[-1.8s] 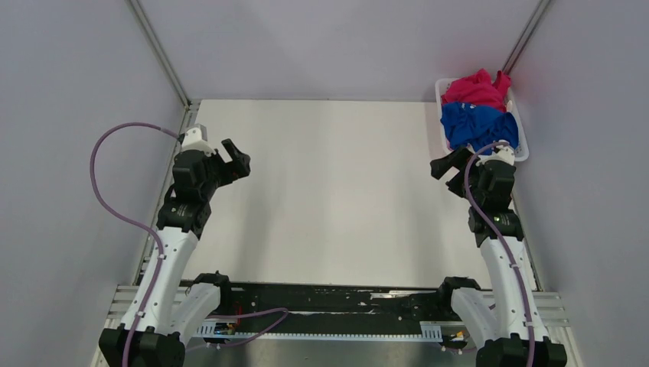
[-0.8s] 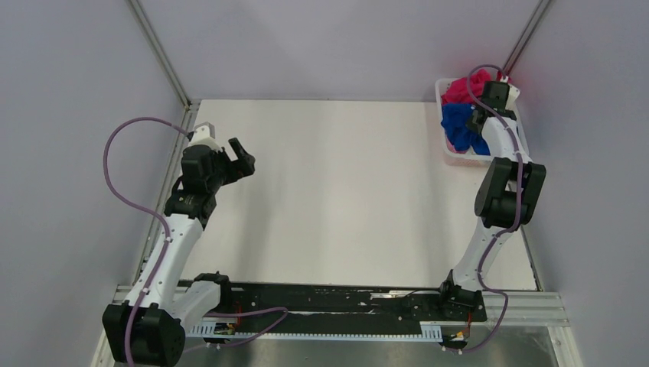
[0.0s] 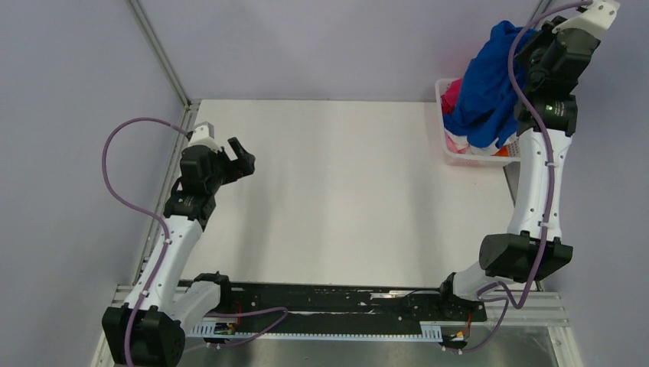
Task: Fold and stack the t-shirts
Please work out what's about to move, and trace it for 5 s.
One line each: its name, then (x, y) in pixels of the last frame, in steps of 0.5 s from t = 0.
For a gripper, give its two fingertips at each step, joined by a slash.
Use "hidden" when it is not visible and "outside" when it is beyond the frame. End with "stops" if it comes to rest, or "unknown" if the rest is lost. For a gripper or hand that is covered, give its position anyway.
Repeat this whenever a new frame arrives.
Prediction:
blue printed t-shirt: (491, 87) (446, 70) (362, 82) (338, 150) (355, 190) (355, 190) (356, 190) (361, 190) (346, 182) (362, 157) (354, 174)
robot's left gripper: (226, 165)/(252, 156) (225, 165)/(251, 156) (224, 165)/(250, 156) (218, 171)/(244, 159) (248, 183)/(270, 171) (266, 184)/(287, 174) (283, 183)/(283, 183) (281, 182)/(281, 182) (278, 163)/(278, 163) (227, 117)/(227, 117) (224, 122)/(224, 122)
robot's right gripper: (536, 36)/(537, 37) outside (358, 10)/(358, 9) (389, 114)/(395, 114) (410, 174)/(432, 189) (385, 178)/(412, 184) (377, 185)/(403, 188) (382, 202)/(395, 203) (402, 169)/(402, 169) (448, 119)/(449, 119) (431, 115)/(432, 115)

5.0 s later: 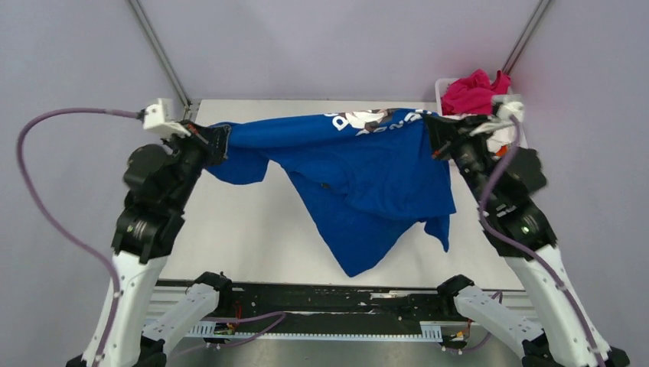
blue printed t-shirt: (353, 175) (358, 199) (359, 204) (357, 196) (358, 176) (358, 170) stops
robot's left gripper: (228, 124)/(228, 124) (235, 178)/(259, 165) (262, 180)/(286, 171) (275, 184)/(296, 176) (275, 208)/(299, 202) (249, 222)/(276, 214) (251, 234)/(271, 224) (262, 224)/(273, 218) (274, 216)/(274, 216) (265, 215)/(265, 215) (272, 213)/(272, 213)
robot's right gripper: (425, 115)/(425, 115) (387, 147)/(415, 154) (380, 185)/(404, 196) (374, 189)/(398, 201) (373, 140)/(396, 150) (401, 155)/(426, 169) (399, 171)/(424, 185) (399, 172)/(424, 186) (400, 172)/(425, 187) (407, 201)/(432, 216) (412, 209)/(431, 220)

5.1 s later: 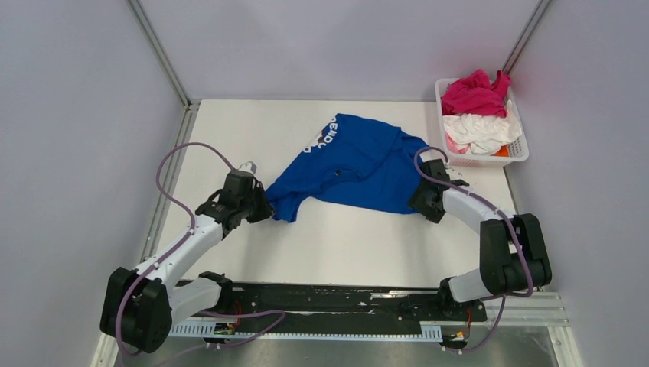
blue printed t-shirt: (359, 169) (362, 166) (370, 156) (346, 171) (310, 204) (307, 222) (335, 206) (336, 202) (339, 193) stops
robot's left gripper: (275, 211)/(275, 211) (284, 195)/(284, 195) (260, 132)/(260, 132) (171, 100)/(171, 100) (70, 134)/(70, 134) (98, 113)/(98, 113) (239, 102)/(239, 102) (268, 109)/(268, 109) (269, 101)/(289, 95) (266, 127)/(287, 117) (267, 179)/(288, 167)
robot's right gripper: (413, 209)/(427, 217) (421, 203)/(422, 203) (453, 137)/(454, 137) (510, 95)/(511, 95) (514, 129)/(515, 129) (490, 124)/(491, 124) (429, 131)/(430, 131) (416, 131)/(417, 131) (406, 116)/(429, 125) (395, 137)/(419, 146) (388, 177)/(410, 190)

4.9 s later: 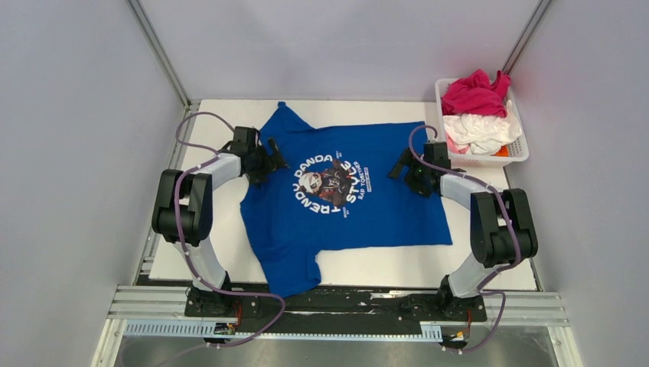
blue printed t-shirt: (339, 193) (325, 204) stops
robot's left gripper: (268, 179)/(288, 167) (255, 182)/(276, 169) (257, 174)/(277, 161) (280, 146)/(296, 133) (287, 139)/(301, 126) (295, 135)/(303, 128) (300, 131)/(300, 131) (314, 116)/(314, 116) (323, 118)/(341, 107) (291, 123)/(315, 115) (261, 168)/(283, 158)
robot's right gripper: (388, 176)/(410, 189) (377, 199)/(400, 213) (384, 182)/(408, 196) (383, 174)/(406, 187) (381, 172)/(404, 184) (380, 171)/(404, 182) (380, 171)/(404, 182) (381, 170)/(404, 182) (384, 171)/(407, 183) (391, 169)/(415, 181) (392, 171)/(416, 183)

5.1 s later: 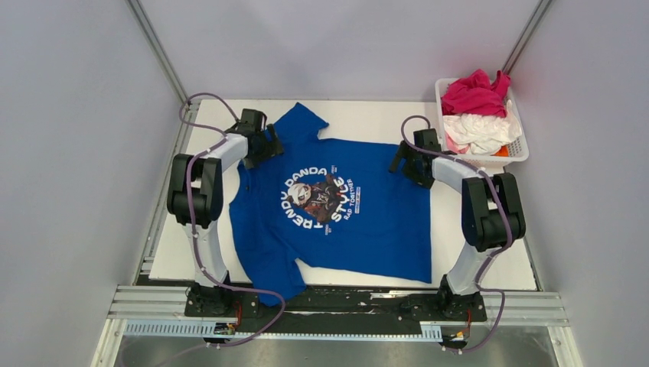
blue printed t-shirt: (322, 207) (322, 191) (322, 178) stops
robot's left gripper: (260, 166)/(282, 155) (258, 152)/(277, 138) (256, 140)/(275, 126) (259, 142)/(281, 131) (261, 218)/(288, 212) (258, 272)/(278, 268) (269, 270)/(276, 269) (267, 272)/(267, 272) (269, 273)/(269, 273) (277, 267)/(277, 267) (277, 267)/(277, 267)
robot's right gripper: (392, 171)/(416, 183) (391, 149)/(412, 161) (389, 128)/(409, 140) (392, 134)/(415, 146) (413, 174)/(437, 191) (417, 173)/(441, 192) (417, 174)/(441, 192) (418, 185)/(441, 205) (420, 221)/(439, 241) (421, 222)/(428, 229) (423, 224)/(424, 224)

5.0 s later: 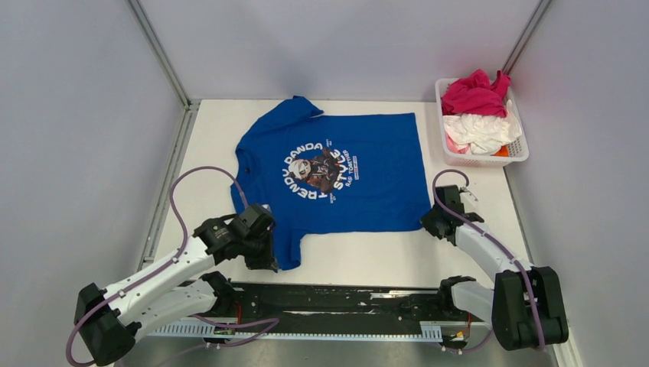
blue printed t-shirt: (322, 178) (324, 182) (326, 184) (326, 174) (326, 165) (326, 163) (326, 160) (327, 159) (326, 161) (324, 175) (324, 203)
robot's left gripper: (277, 267)/(277, 267) (274, 270)/(274, 270) (285, 262)/(285, 262) (296, 198)/(296, 198) (279, 170)/(279, 170) (272, 157)/(272, 157) (275, 139)/(275, 139) (262, 139)/(284, 133) (267, 184)/(288, 174) (262, 204)/(284, 193) (253, 240)/(276, 227)
robot's right gripper: (424, 224)/(424, 225) (425, 235)/(426, 235) (420, 234)/(420, 234) (417, 204)/(417, 205) (423, 185)/(423, 186) (424, 178)/(424, 178) (422, 168)/(423, 168) (409, 151)/(431, 168) (384, 174)/(407, 186) (386, 197)/(409, 212) (390, 221)/(412, 239)

